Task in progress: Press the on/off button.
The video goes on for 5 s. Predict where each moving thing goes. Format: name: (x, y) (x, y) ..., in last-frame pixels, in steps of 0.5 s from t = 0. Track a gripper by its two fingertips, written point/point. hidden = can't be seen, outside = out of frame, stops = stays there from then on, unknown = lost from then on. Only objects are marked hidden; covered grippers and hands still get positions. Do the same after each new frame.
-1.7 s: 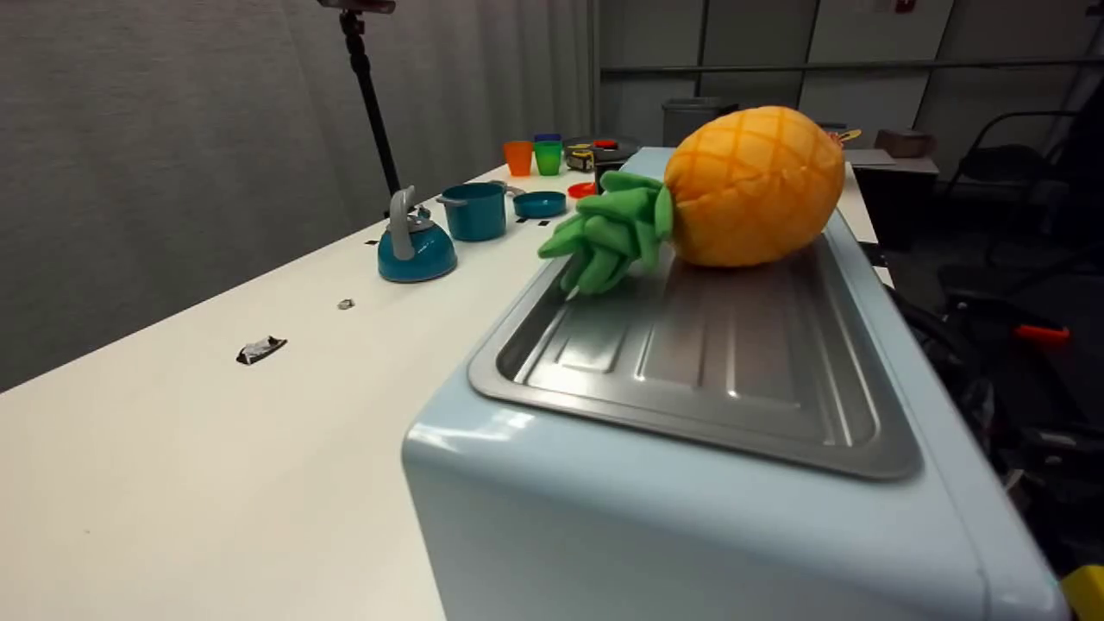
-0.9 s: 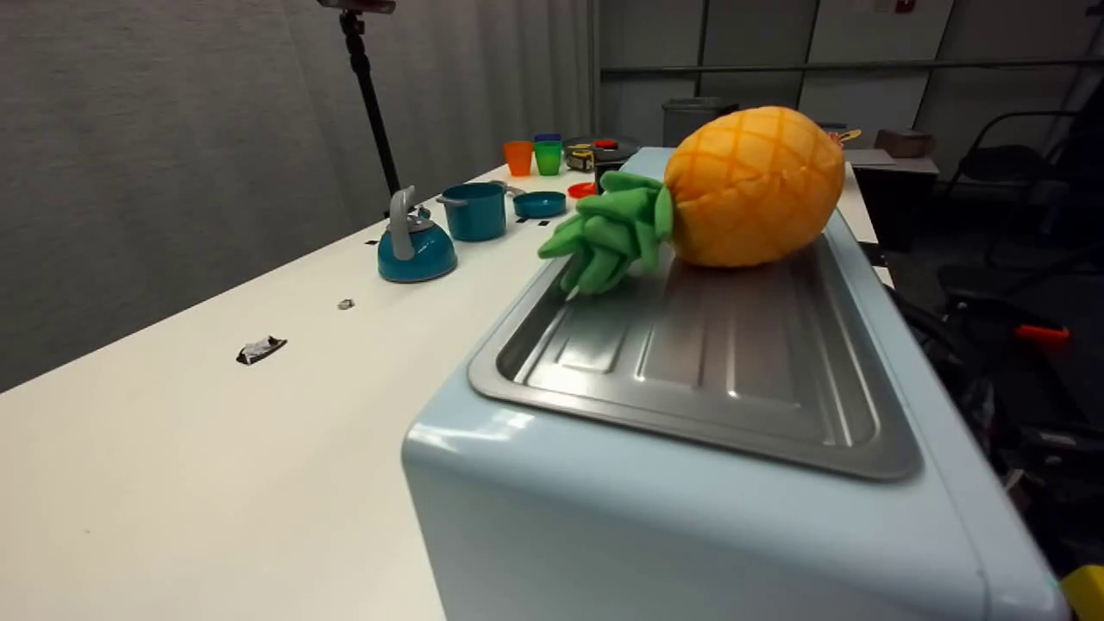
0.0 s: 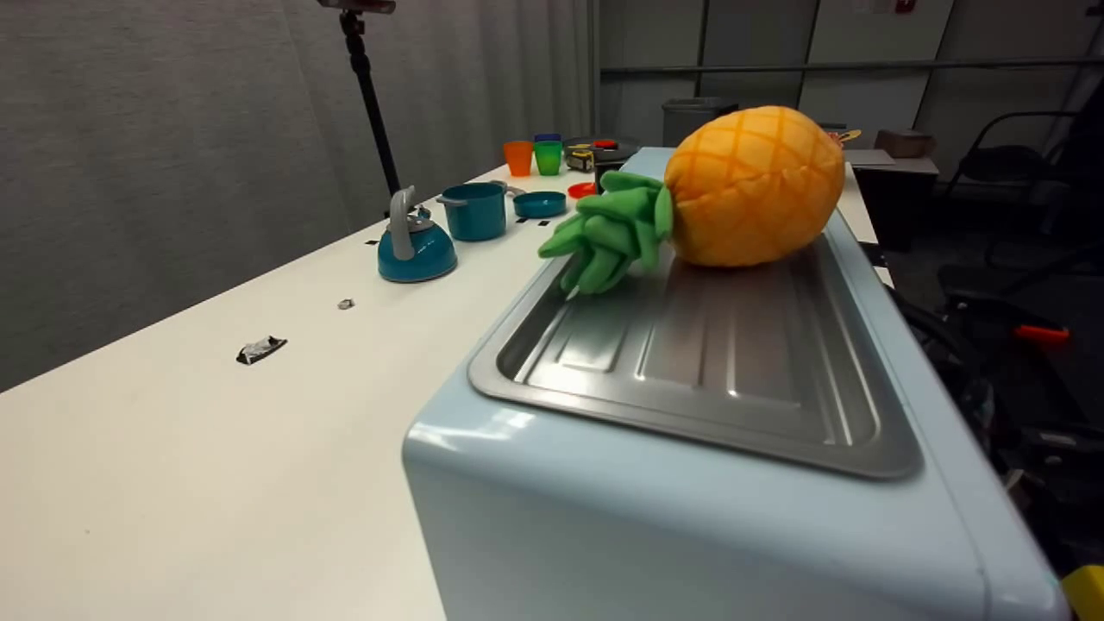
gripper: outside outside (1074, 3)/outside (1014, 55)/outside (975, 105)/(1095, 97) (931, 157)/(986, 159) (887, 203)/(888, 203) (871, 240)/(871, 240) (863, 234)/(864, 235) (863, 229)/(864, 229) (870, 244)/(870, 245)

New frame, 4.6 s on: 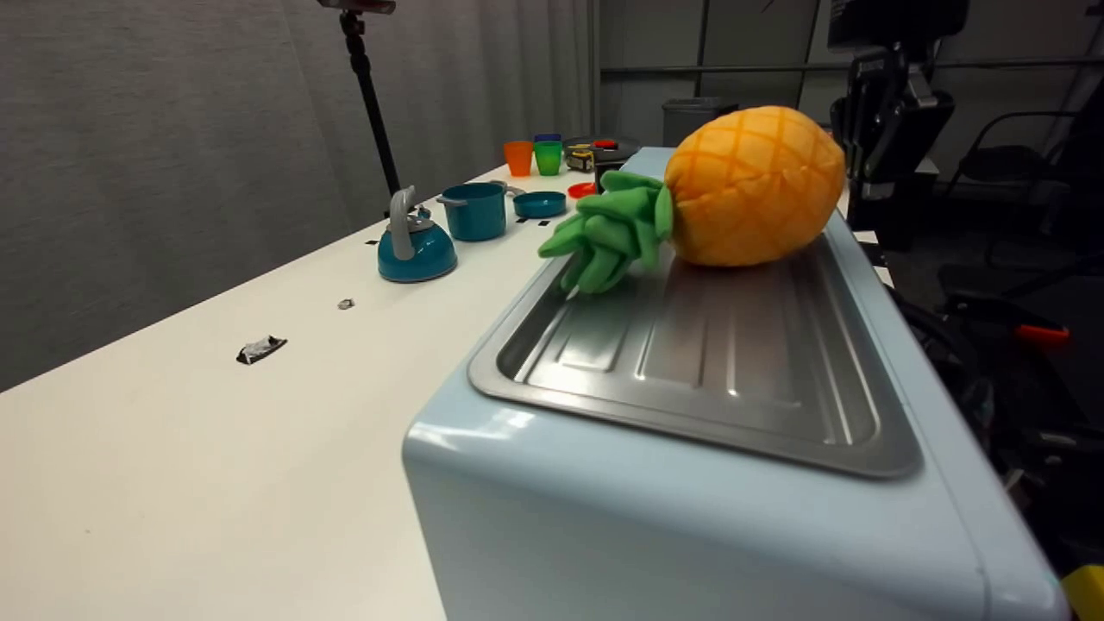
gripper: (864, 232)/(865, 232) (872, 246)/(873, 246) (888, 236)/(889, 236) (887, 225)/(888, 226) (894, 235)/(894, 235) (899, 246)/(899, 246) (887, 251)/(888, 252) (877, 253)/(877, 254) (877, 254)/(877, 254) (860, 250)/(860, 250) (859, 250)/(859, 250)

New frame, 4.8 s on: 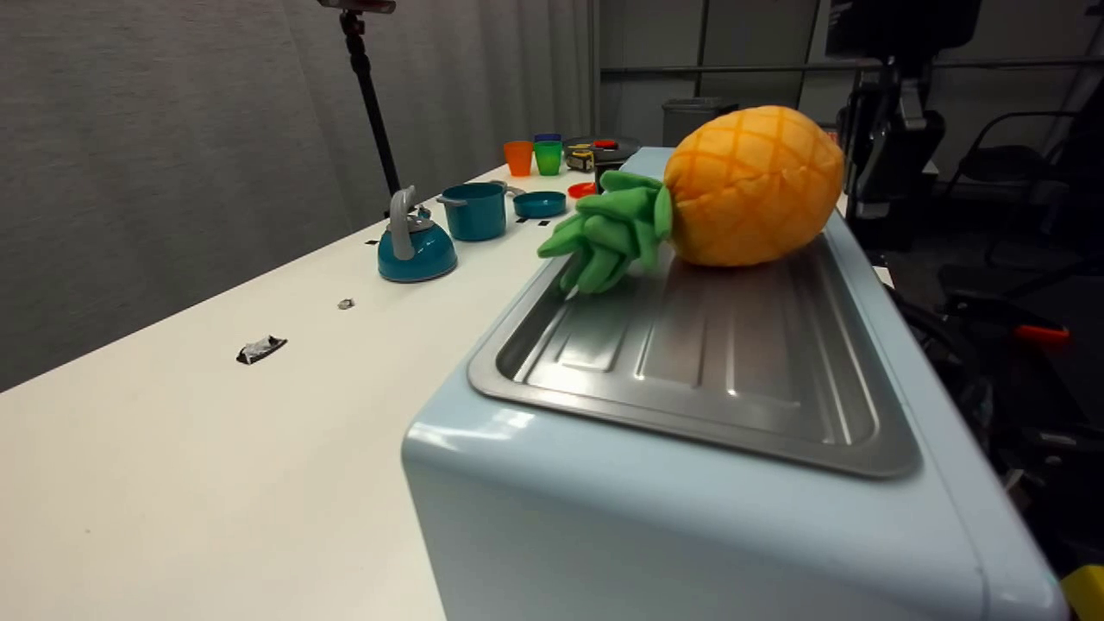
light blue toaster oven: (716, 431) (716, 431) (715, 430) (714, 430) (705, 428) (695, 426) stops
plush pineapple: (711, 198) (709, 198) (708, 198) (707, 197) (695, 197) (683, 197) (676, 197) stops
metal baking tray: (700, 335) (700, 333) (700, 331) (699, 330) (687, 329) (676, 328) stops
gripper: (859, 250)/(859, 250) (858, 249)/(858, 250) (858, 249)/(858, 249) (855, 248)/(855, 248) (850, 242)/(850, 242) (813, 232)/(813, 232) (812, 226)/(812, 227) (865, 173)/(865, 174) (889, 96)/(889, 96) (913, 41)/(913, 41) (925, 15)/outside

